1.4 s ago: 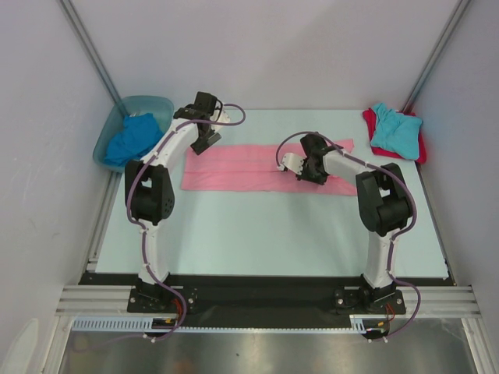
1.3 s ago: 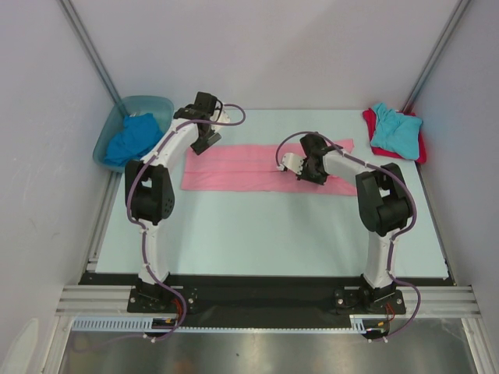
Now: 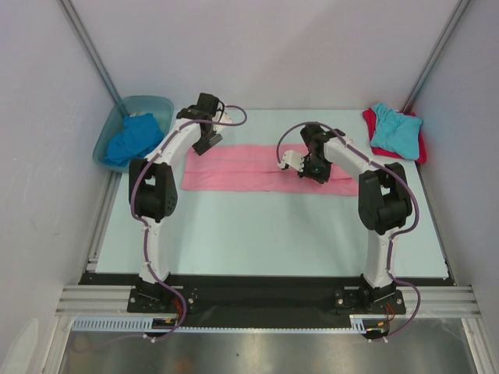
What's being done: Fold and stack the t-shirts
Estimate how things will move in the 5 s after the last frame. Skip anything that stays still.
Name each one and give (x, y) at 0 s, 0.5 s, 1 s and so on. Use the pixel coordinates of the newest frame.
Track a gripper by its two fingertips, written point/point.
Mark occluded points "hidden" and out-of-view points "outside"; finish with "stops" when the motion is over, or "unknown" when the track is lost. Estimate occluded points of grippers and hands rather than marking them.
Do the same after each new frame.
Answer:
robot's left gripper: (185, 136)/(196, 151) (187, 134)/(198, 149) (187, 134)/(198, 149) (186, 134)/(198, 149) (184, 148)/(194, 164) (180, 146)/(189, 163) (180, 151)/(188, 168) (184, 144)/(192, 157) (206, 168)/(206, 168) (202, 174)/(202, 174) (202, 174)/(202, 174)
robot's right gripper: (320, 183)/(320, 183) (305, 190)/(305, 190) (308, 181)/(310, 173) (333, 160)/(333, 160) (331, 156)/(337, 154) (337, 148)/(344, 148) (352, 147)/(358, 149) (346, 148)/(352, 150) (345, 149)/(351, 150) (345, 149)/(351, 151) (342, 154)/(349, 156)

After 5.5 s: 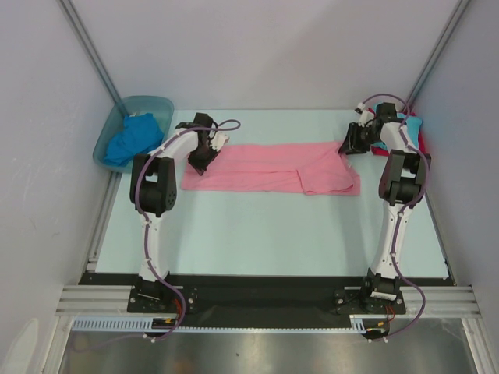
robot's right gripper: (339, 152)/(344, 153) (344, 152)/(350, 153) (346, 150)/(352, 151) (338, 147)/(344, 147) (341, 147)/(341, 147) (342, 147)/(342, 147) (345, 139)/(345, 139) (352, 141)/(352, 141) (348, 138)/(357, 137) (349, 139)/(360, 137) (353, 143)/(353, 143)

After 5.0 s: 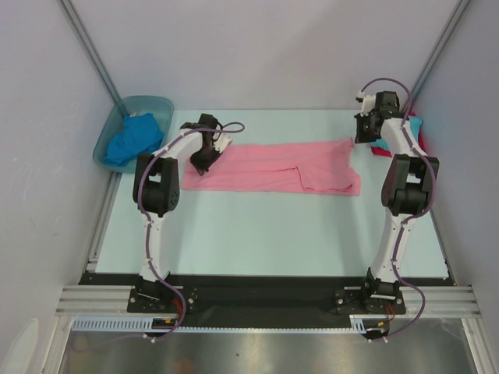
robot's right gripper: (355, 142)/(355, 142) (349, 166)/(354, 165) (350, 177)/(356, 177) (347, 179)/(353, 179) (349, 180)/(356, 180) (348, 184)/(354, 184) stops

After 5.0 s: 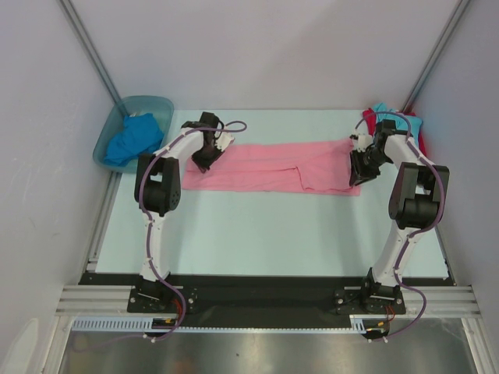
robot's right gripper: (350, 184)/(354, 184) (352, 186)/(352, 186) (350, 180)/(350, 180) (348, 176)/(348, 176) (349, 174)/(349, 174) (351, 170)/(351, 170) (350, 173)/(350, 173) (350, 175)/(359, 172) (318, 182)/(324, 175) (312, 187)/(317, 179) (304, 194)/(308, 186)

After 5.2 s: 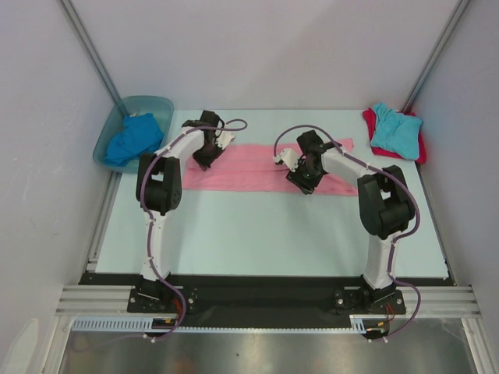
robot's left gripper: (206, 170)/(206, 170) (207, 169)/(207, 169) (207, 167)/(207, 167) (207, 165)/(207, 165) (206, 166)/(207, 167) (187, 172)/(190, 177) (180, 146)/(185, 151) (170, 142)/(176, 147) (159, 141)/(165, 146) (144, 141)/(151, 145) (139, 140)/(146, 145)
robot's right gripper: (304, 193)/(309, 185) (306, 187)/(306, 187) (303, 182)/(303, 182) (303, 188)/(303, 188) (303, 197)/(308, 185) (309, 180)/(317, 170) (326, 163)/(326, 163) (331, 166)/(331, 166) (332, 166)/(332, 166) (331, 159)/(331, 159) (330, 159)/(332, 158)

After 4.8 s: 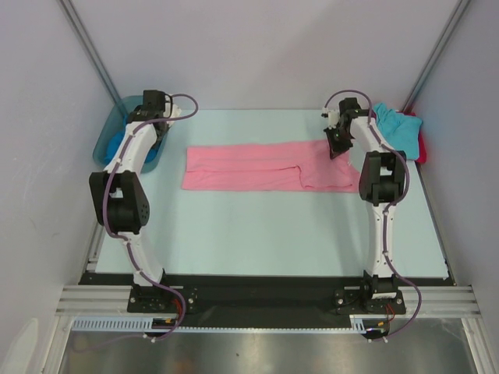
robot's left gripper: (140, 141)/(146, 145) (140, 140)/(146, 145) (141, 139)/(147, 144) (141, 139)/(148, 144) (141, 139)/(148, 144) (141, 144)/(147, 148) (136, 143)/(142, 149) (137, 139)/(143, 145) (139, 139)/(144, 144) (148, 151)/(148, 151) (106, 166)/(106, 166)
robot's right gripper: (331, 158)/(331, 158) (331, 162)/(336, 161) (334, 161)/(338, 160) (339, 155)/(341, 155) (346, 137)/(346, 137) (348, 145)/(348, 145) (347, 138)/(347, 138) (337, 127)/(337, 127) (341, 121)/(341, 121) (300, 116)/(300, 116) (251, 166)/(251, 166)

